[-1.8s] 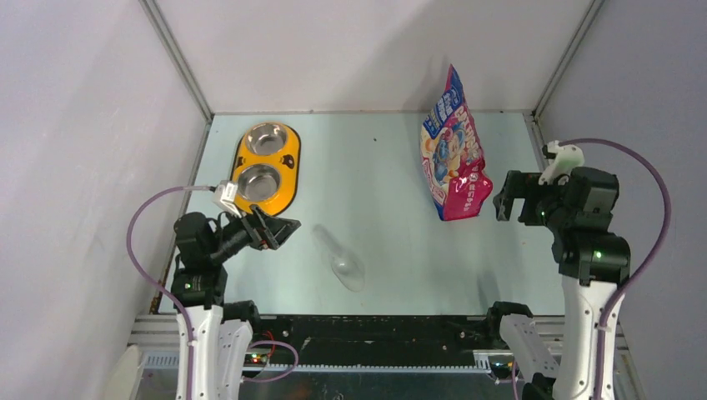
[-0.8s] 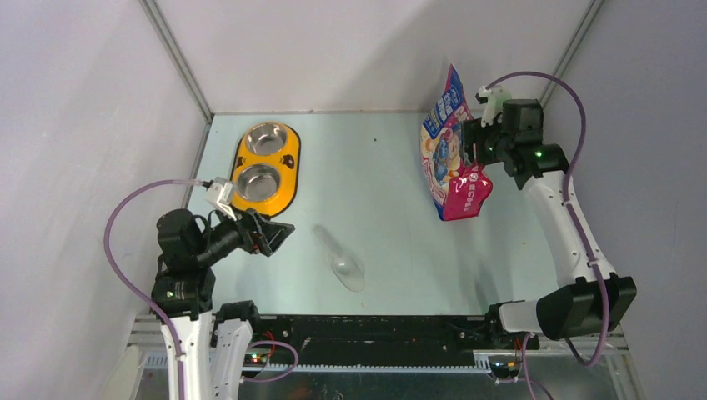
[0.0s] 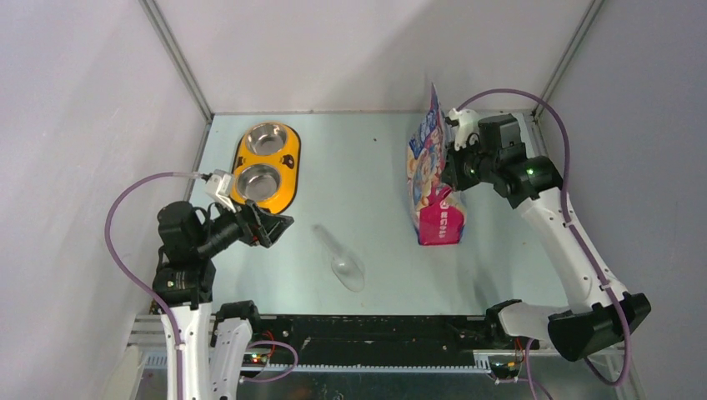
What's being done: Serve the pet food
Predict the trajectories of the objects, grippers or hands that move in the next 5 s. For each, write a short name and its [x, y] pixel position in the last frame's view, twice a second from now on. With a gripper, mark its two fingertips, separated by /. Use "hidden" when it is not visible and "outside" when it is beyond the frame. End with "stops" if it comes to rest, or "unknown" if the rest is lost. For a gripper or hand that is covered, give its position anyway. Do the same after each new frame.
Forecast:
robot's left gripper: [270, 210]/[291, 216] [274, 209]/[296, 214] [329, 137]/[351, 143] [390, 105]/[417, 109] [417, 118]/[429, 119] [424, 131]/[437, 131] [433, 137]/[442, 137] [435, 137]/[440, 137] [437, 138]/[442, 138] [442, 131]/[450, 132] [442, 124]/[442, 124]
robot's right gripper: [440, 177]/[440, 177] [437, 176]/[454, 172] [443, 129]/[456, 129] [440, 129]/[450, 129] [434, 131]/[444, 132] [437, 131]/[447, 132] [444, 134]/[454, 135] [441, 137]/[450, 138] [445, 139]/[452, 139] [450, 140]/[452, 140] [454, 139]/[454, 139]

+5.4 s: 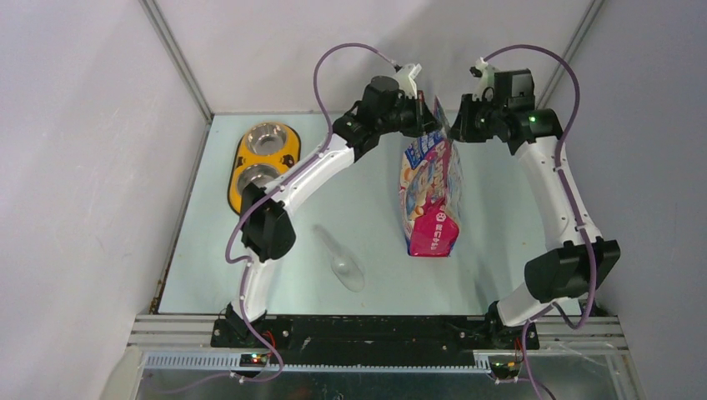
robot's left gripper: [440, 124]/[440, 124] [439, 127]/[439, 127] [424, 119]/[424, 119] [422, 126]/[435, 126] [423, 129]/[441, 129] [431, 134]/[442, 132] [446, 133]/[448, 132] [445, 133]/[445, 133] [402, 131]/[402, 131] [403, 125]/[421, 125] [429, 133]/[446, 134]
robot's right gripper: [451, 134]/[453, 134] [442, 125]/[452, 125] [452, 135]/[457, 135] [461, 149]/[463, 149] [448, 140]/[449, 140] [448, 141]/[448, 141] [448, 141]/[448, 141] [455, 141]/[455, 141] [452, 135]/[452, 135] [453, 138]/[457, 137] [448, 151]/[452, 150]

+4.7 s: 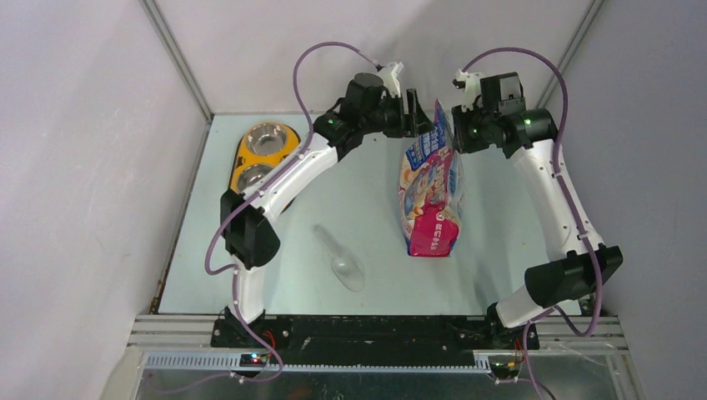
robot's left gripper: [417, 127]/[434, 127] [429, 133]/[446, 133] [439, 141]/[449, 139] [431, 128]/[443, 127] [431, 122]/[442, 120] [441, 116]/[441, 116] [438, 118]/[438, 118] [429, 122]/[429, 122] [392, 122]/[403, 122] [421, 107]/[441, 105] [437, 116]/[452, 115]
robot's right gripper: [454, 146]/[458, 144] [449, 158]/[451, 158] [452, 159]/[453, 159] [451, 151]/[453, 151] [450, 150]/[452, 150] [443, 126]/[456, 125] [443, 119]/[451, 118] [442, 118]/[442, 118] [457, 115]/[457, 115] [455, 125]/[459, 124] [451, 136]/[452, 136]

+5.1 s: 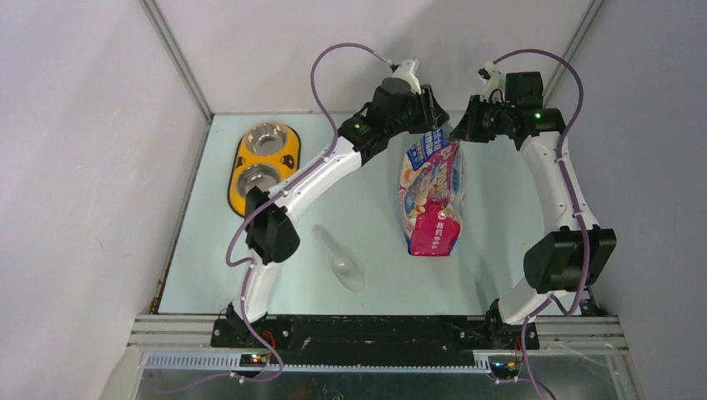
robot's left gripper: [436, 117]/[448, 116] [435, 126]/[443, 125] [438, 129]/[445, 128] [434, 130]/[434, 130] [415, 142]/[415, 142] [411, 100]/[411, 100] [421, 131]/[435, 129] [433, 136]/[433, 136] [410, 117]/[410, 117] [407, 133]/[426, 132] [423, 138]/[438, 138]
robot's right gripper: [451, 136]/[451, 136] [450, 135]/[450, 135] [449, 133]/[449, 133] [439, 131]/[439, 131] [458, 121]/[458, 121] [443, 123]/[455, 119] [443, 140]/[454, 136] [457, 141]/[457, 141] [465, 137]/[469, 136] [458, 149]/[472, 146] [455, 154]/[467, 152]

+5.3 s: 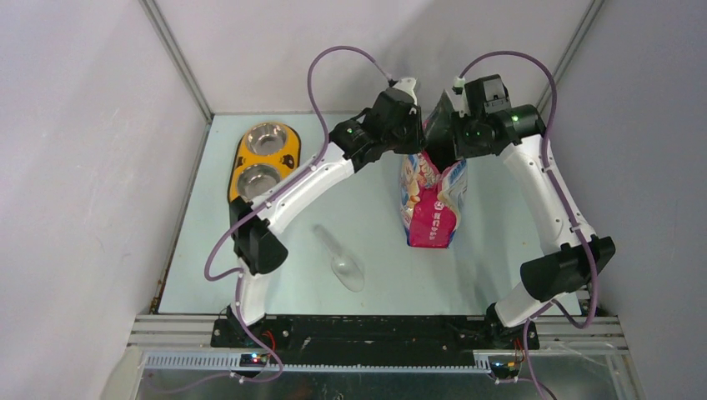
clear plastic scoop: [342, 262] [342, 262] [342, 262] [342, 262] [342, 262] [342, 262] [342, 262] [344, 270] [357, 254] [366, 220] [362, 193]
robot's left gripper: [422, 141]/[424, 141] [417, 134]/[417, 134] [407, 110]/[433, 120] [318, 136]/[348, 155] [309, 214]/[327, 239] [336, 245]/[327, 274] [358, 252]/[349, 271] [361, 263]/[356, 272] [367, 266]/[367, 266] [363, 172]/[363, 172] [345, 117]/[345, 117]
robot's right gripper: [457, 154]/[467, 153] [480, 148]/[480, 148] [463, 131]/[484, 128] [480, 186]/[516, 173] [474, 228]/[505, 208] [471, 232]/[501, 211] [467, 236]/[495, 216] [466, 242]/[494, 221] [466, 239]/[494, 218] [462, 214]/[491, 195] [427, 186]/[446, 160]

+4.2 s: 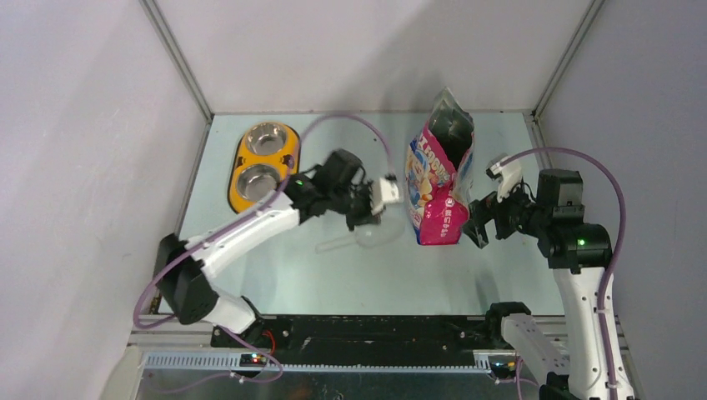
clear plastic scoop: [368, 234] [364, 207] [360, 179] [356, 164] [347, 185] [353, 191] [358, 186] [371, 171] [376, 167] [374, 186] [366, 218]
robot's left gripper: [380, 223]/[380, 223] [352, 138]/[352, 138] [342, 105]/[342, 105] [353, 138]/[353, 138] [351, 167]/[351, 167] [362, 170]/[362, 170] [352, 149]/[367, 172] [335, 158]/[347, 162] [346, 165]/[347, 167] [345, 182]/[345, 183] [338, 216]/[340, 219]
robot's right gripper: [461, 226]/[489, 206] [453, 200]/[476, 178] [399, 174]/[416, 153] [371, 137]/[392, 115] [383, 161]/[400, 144] [378, 167]/[387, 159] [386, 169]/[386, 169] [407, 159]/[407, 159] [405, 157]/[406, 157] [402, 173]/[409, 167] [403, 213]/[407, 192]

